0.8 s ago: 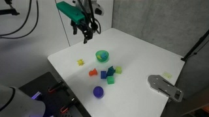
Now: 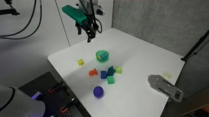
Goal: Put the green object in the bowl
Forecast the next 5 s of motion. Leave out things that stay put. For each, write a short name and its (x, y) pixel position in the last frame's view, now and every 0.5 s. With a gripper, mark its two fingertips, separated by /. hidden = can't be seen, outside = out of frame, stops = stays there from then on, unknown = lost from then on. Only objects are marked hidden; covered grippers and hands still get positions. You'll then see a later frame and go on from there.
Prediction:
gripper: (88, 42)/(80, 35) (98, 43)/(91, 37) (109, 49)/(102, 43) (114, 55)/(107, 50) (115, 56)/(108, 51) (114, 60)/(107, 56) (114, 65)/(108, 60) (115, 68)/(109, 64) (115, 70)/(109, 66) (112, 69)/(110, 68) (111, 67)/(111, 67)

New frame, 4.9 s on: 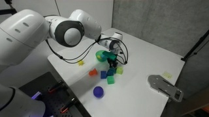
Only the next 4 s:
dark teal toy animal: (112, 70) (113, 65) (113, 61) (110, 52) (106, 52) (104, 56) stops
gripper: (111, 68)/(111, 68) (112, 65)/(112, 65) (111, 59)/(111, 59) (108, 49)/(108, 49) (105, 48)/(103, 47) (108, 46)/(102, 44) (109, 46)/(102, 44) (106, 47)/(99, 43) (103, 42)/(95, 39)

